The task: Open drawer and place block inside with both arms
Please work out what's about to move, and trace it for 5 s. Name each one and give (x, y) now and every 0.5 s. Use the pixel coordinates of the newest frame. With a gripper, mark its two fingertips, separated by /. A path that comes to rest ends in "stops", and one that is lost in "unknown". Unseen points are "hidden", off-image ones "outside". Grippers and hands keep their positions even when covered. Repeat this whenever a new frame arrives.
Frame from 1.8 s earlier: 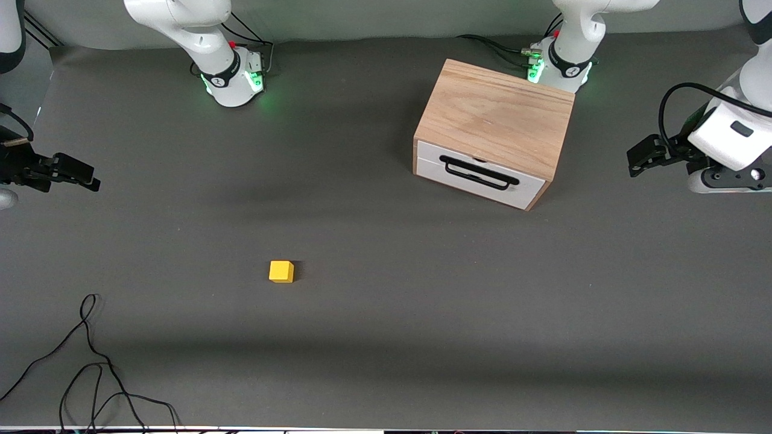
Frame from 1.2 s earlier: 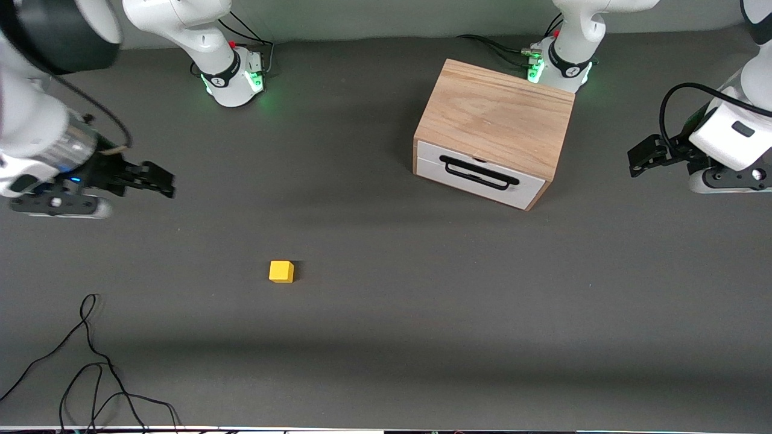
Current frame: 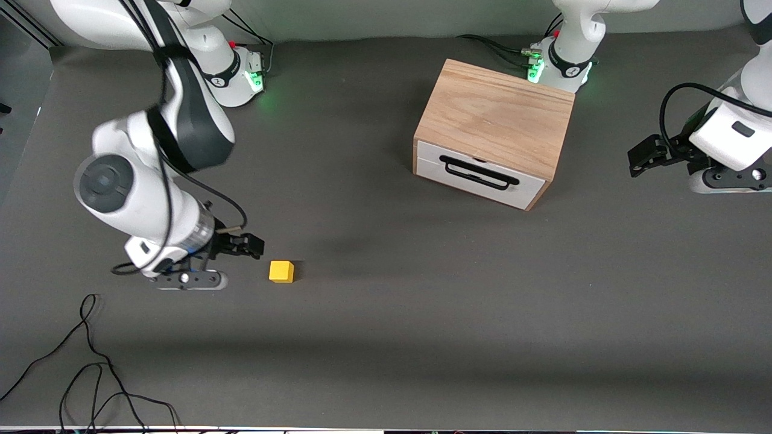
yellow block: (281, 271) (281, 271) (281, 271) (281, 271) (282, 271) (282, 271) (282, 271) (266, 261) (234, 240) (197, 216) (121, 191)
robot's left gripper: (634, 172)/(688, 170) (634, 172)/(688, 170) (619, 184)/(662, 164) (557, 215)/(581, 180) (487, 222)/(507, 189) (471, 217)/(490, 187) (472, 206)/(490, 177) (469, 208)/(486, 179) (468, 216)/(485, 186) (464, 227)/(480, 197) (458, 240)/(475, 209)
robot's right gripper: (216, 255)/(256, 255) (241, 269)/(278, 269) (255, 276)/(288, 276) (260, 276)/(292, 276) (264, 278)/(295, 278) (265, 276)/(295, 276) (272, 277)/(290, 277) (265, 274)/(284, 274) (227, 251)/(249, 252) (188, 224)/(213, 225) (113, 198)/(139, 200)

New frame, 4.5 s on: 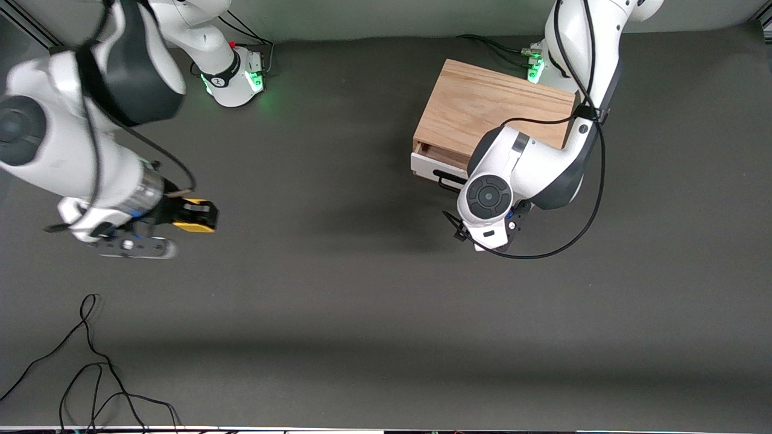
yellow block: (197, 216) (120, 190) (104, 184) (97, 178) (99, 178) (99, 178) (99, 178) (99, 178) (124, 176) (165, 173) (206, 170)
white-fronted wooden drawer: (480, 164) (478, 172) (478, 172) (478, 172) (478, 172) (477, 173) (474, 182) (471, 190) stops
robot's left gripper: (464, 228)/(480, 197) (458, 240)/(475, 210) (450, 257)/(466, 226) (462, 239)/(479, 208) (462, 241)/(478, 210) (462, 241)/(478, 211) (459, 252)/(475, 222) (455, 269)/(472, 239) (470, 263)/(489, 229) (530, 233)/(563, 202) (583, 201)/(628, 180)
robot's right gripper: (187, 223)/(212, 224) (112, 198)/(138, 200) (96, 191)/(121, 193) (90, 184)/(114, 188) (92, 185)/(116, 189) (92, 186)/(116, 189) (92, 186)/(116, 189) (92, 186)/(116, 189) (93, 186)/(117, 189) (120, 185)/(144, 187) (185, 179)/(210, 181)

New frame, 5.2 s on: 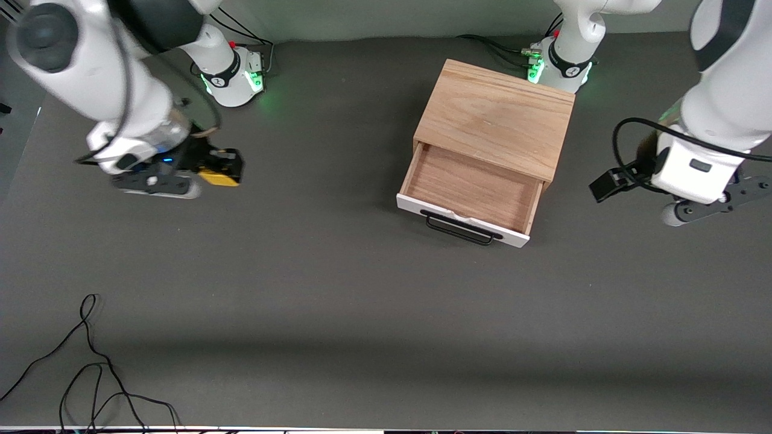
yellow block: (221, 169) (326, 166) (412, 166) (441, 176) (438, 187) stops
robot's left gripper: (598, 198)/(646, 180) (608, 178)/(655, 169) (642, 177)/(695, 174) (643, 184)/(697, 184) (639, 181)/(695, 184) (646, 187)/(701, 190) (655, 189)/(711, 190) stops
robot's right gripper: (213, 176)/(238, 179) (309, 176)/(333, 181) (396, 176)/(419, 183) (425, 184)/(445, 191) (425, 190)/(443, 197) (424, 190)/(445, 198) (419, 183)/(452, 195) (358, 172)/(397, 188) (207, 176)/(249, 183) (107, 189)/(151, 190) (54, 192)/(98, 193)

